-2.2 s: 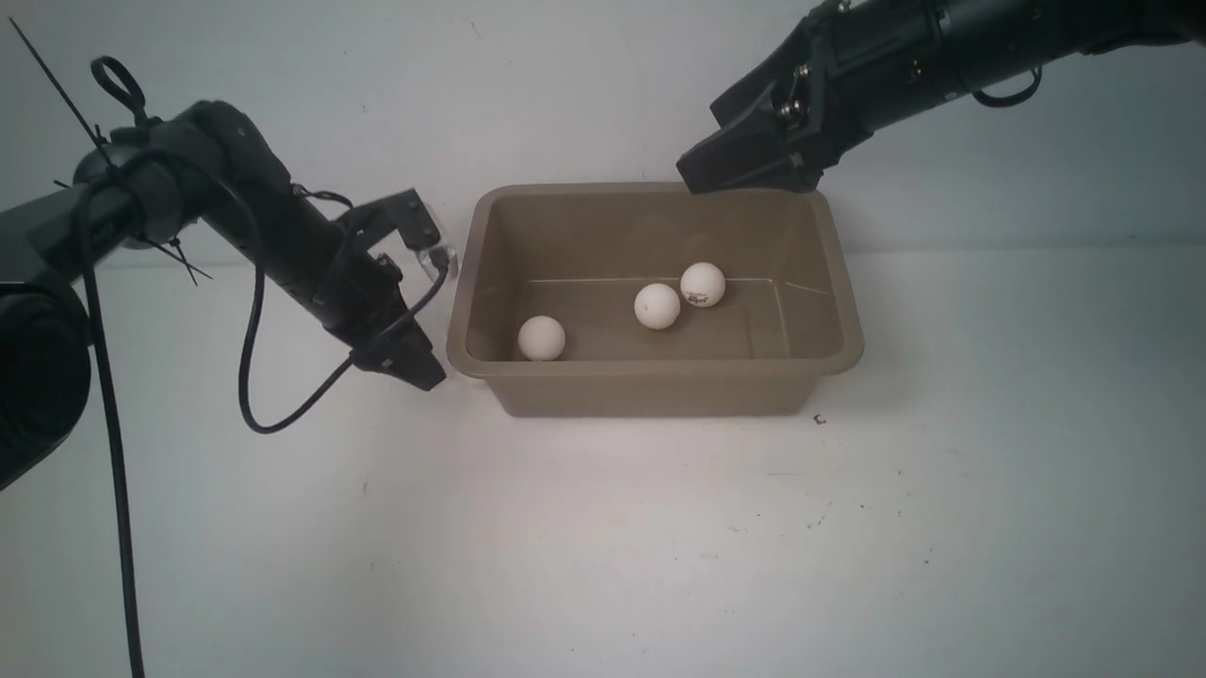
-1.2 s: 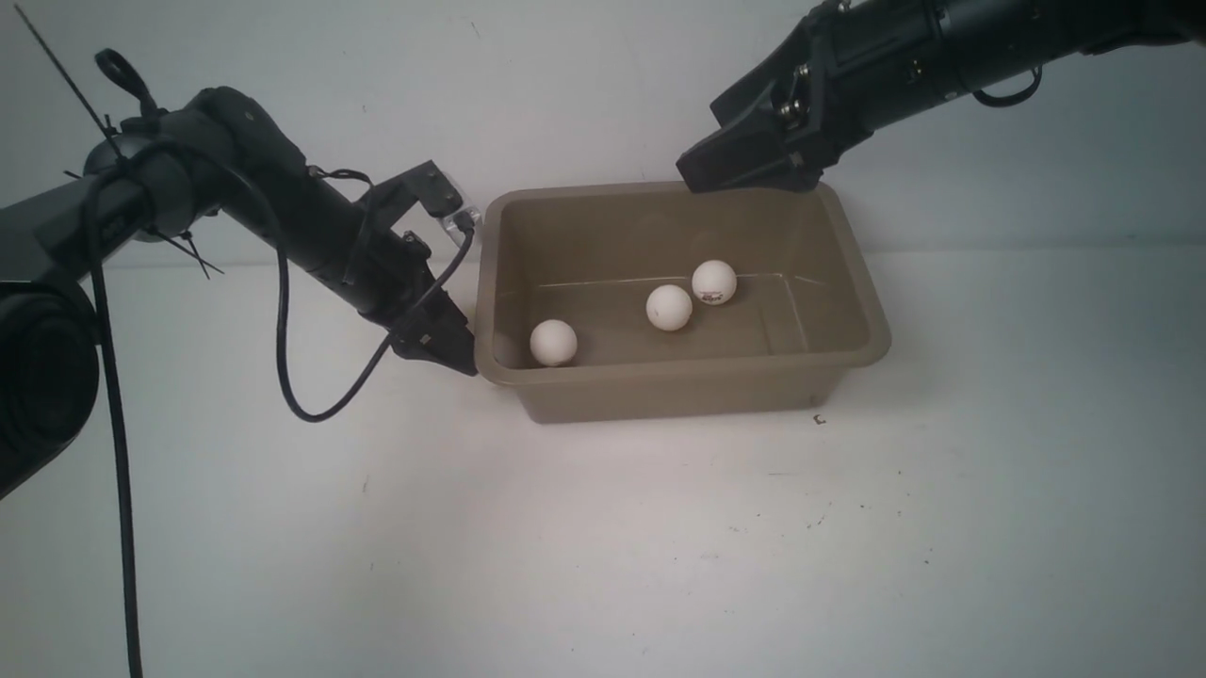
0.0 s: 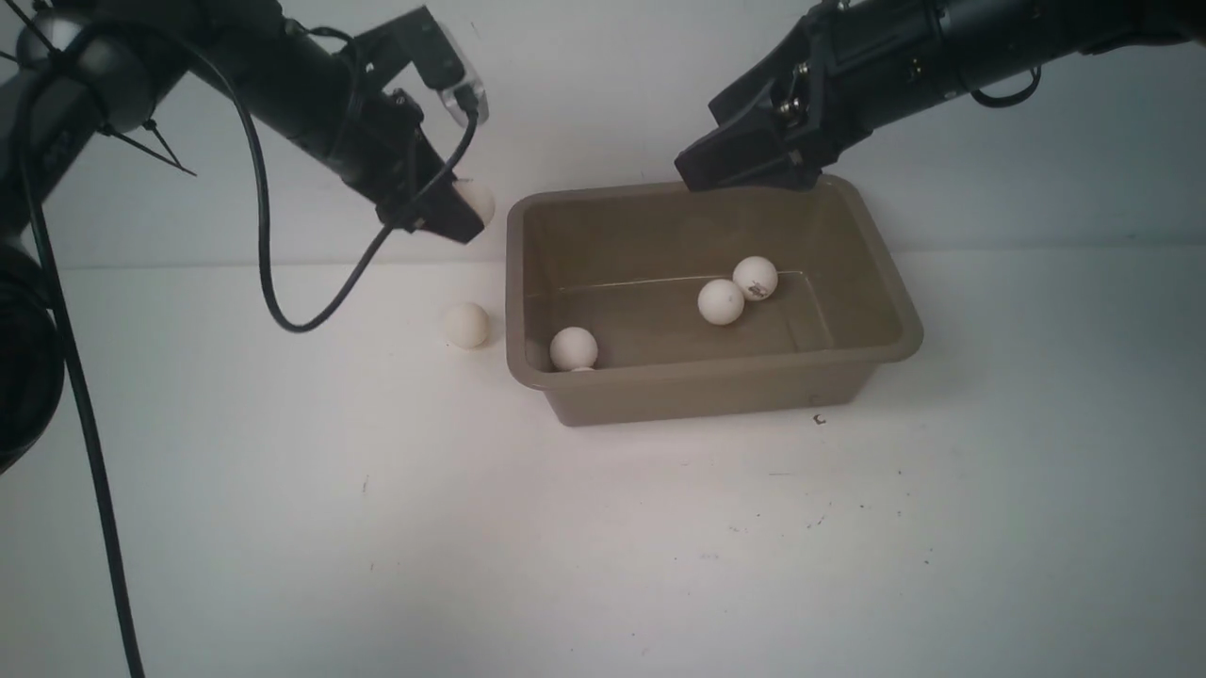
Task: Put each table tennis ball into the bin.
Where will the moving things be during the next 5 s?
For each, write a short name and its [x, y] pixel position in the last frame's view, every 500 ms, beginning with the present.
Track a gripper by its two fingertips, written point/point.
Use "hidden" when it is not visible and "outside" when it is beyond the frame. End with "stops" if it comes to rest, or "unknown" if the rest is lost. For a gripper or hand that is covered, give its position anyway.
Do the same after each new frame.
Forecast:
white table tennis ball: [469, 203] [582, 198] [671, 333] [797, 324] [786, 285] [777, 269] [774, 269] [773, 269] [773, 269] [777, 269] [785, 269]
white table tennis ball: [465, 326] [465, 326] [465, 326] [465, 326] [465, 326] [470, 324] [470, 205] [556, 199] [626, 267] [651, 281] [681, 281]
robot's left gripper: [459, 202]/[473, 230] [590, 214]/[601, 240] [590, 244]/[607, 289] [397, 224]/[418, 255] [449, 291]/[467, 321] [455, 316]/[473, 345] [469, 238]/[484, 264] [586, 179]/[600, 207] [590, 242]/[609, 281] [557, 53]/[592, 102] outside
robot's right gripper: [688, 167]/[713, 120] [685, 163]/[709, 116] [684, 162]/[709, 115] [686, 167]/[710, 119] [686, 167]/[710, 120] [686, 167]/[710, 120] [687, 171]/[709, 124] [686, 172]/[708, 126] [694, 125]/[722, 73] outside outside

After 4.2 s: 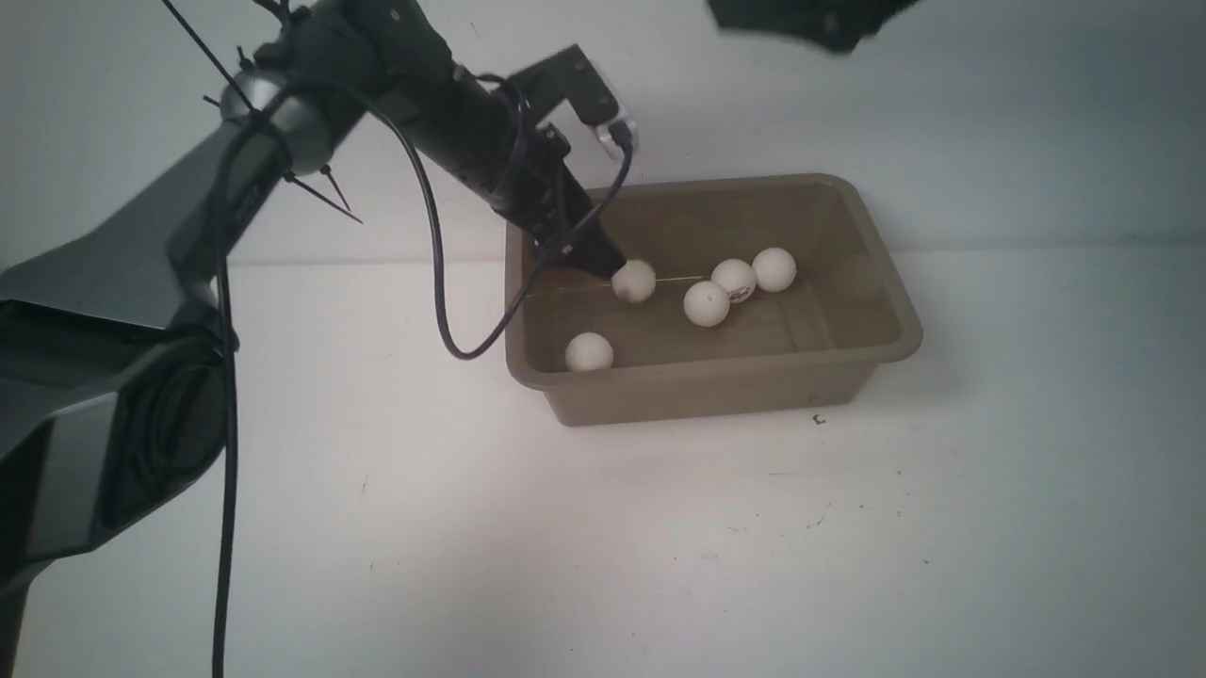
white table tennis ball: [633, 281] [663, 281] [693, 281] [706, 282] stops
white table tennis ball: [707, 303] [718, 308] [729, 313] stops
robot's left gripper: [590, 213]/[618, 263] outside outside outside outside outside outside outside outside outside outside
robot's right gripper: outside outside outside outside outside [1178, 639]/outside outside outside stops

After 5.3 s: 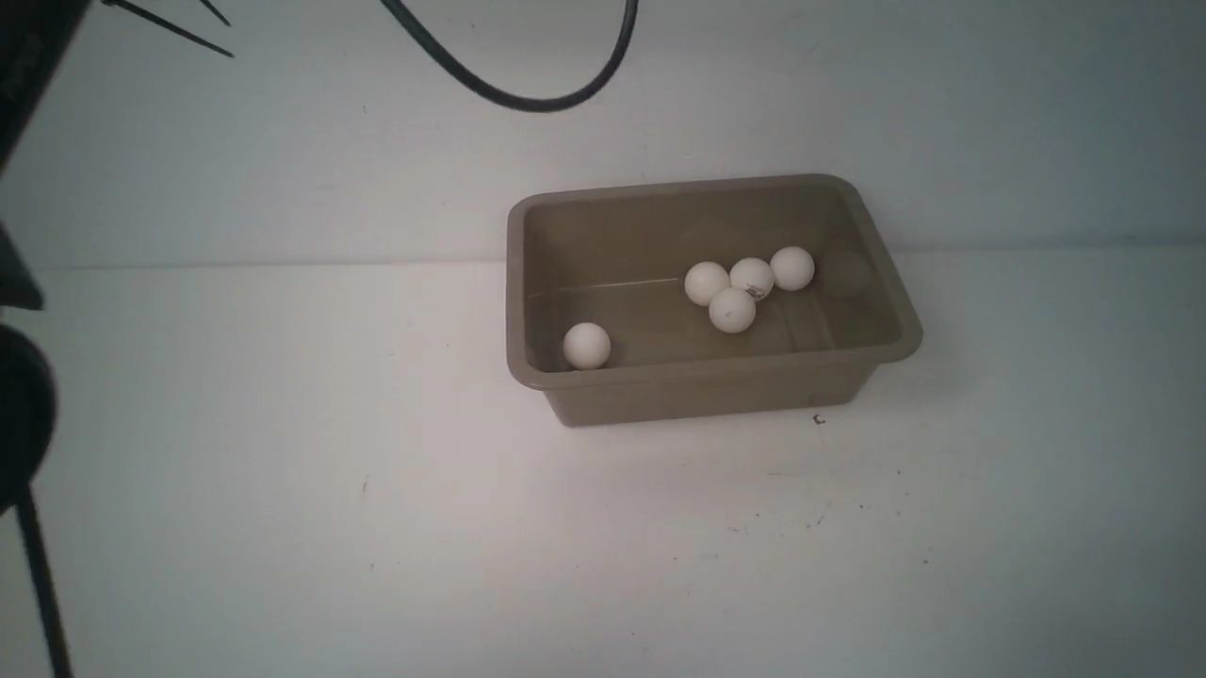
robot's left gripper: outside outside [219, 292]/[315, 326] outside/[82, 523] outside/[112, 618] [38, 663]/[146, 669] outside outside stops

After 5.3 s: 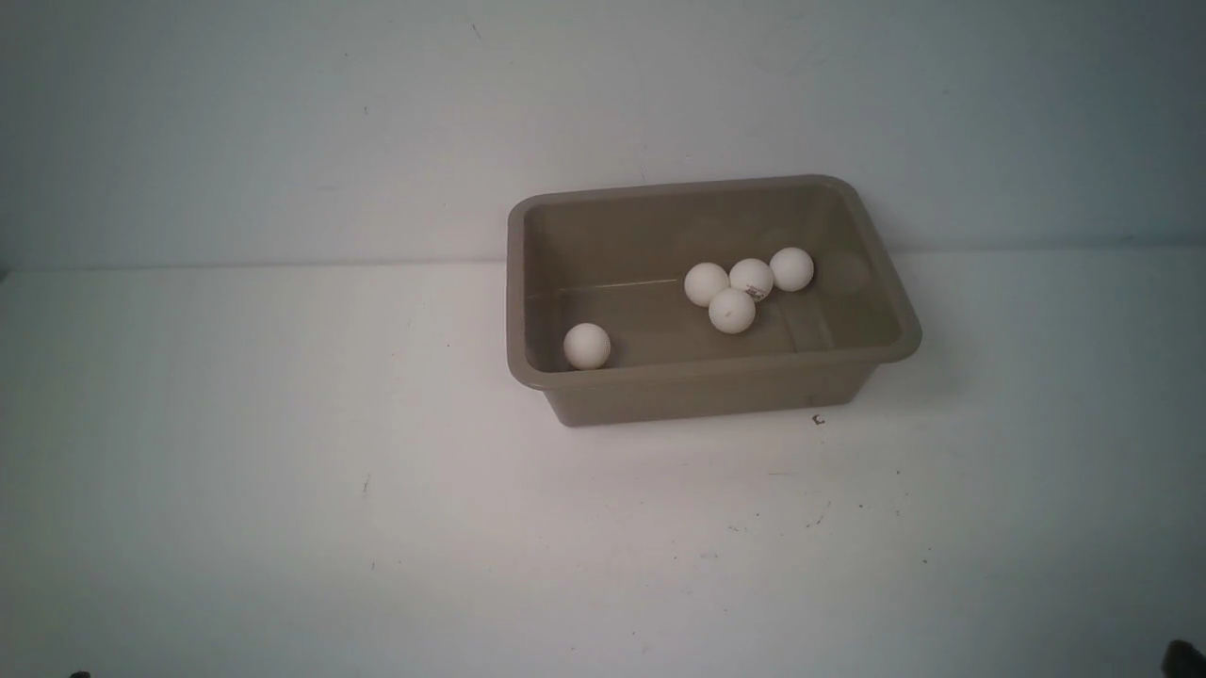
robot's right gripper: [1193, 664]/outside outside outside stops

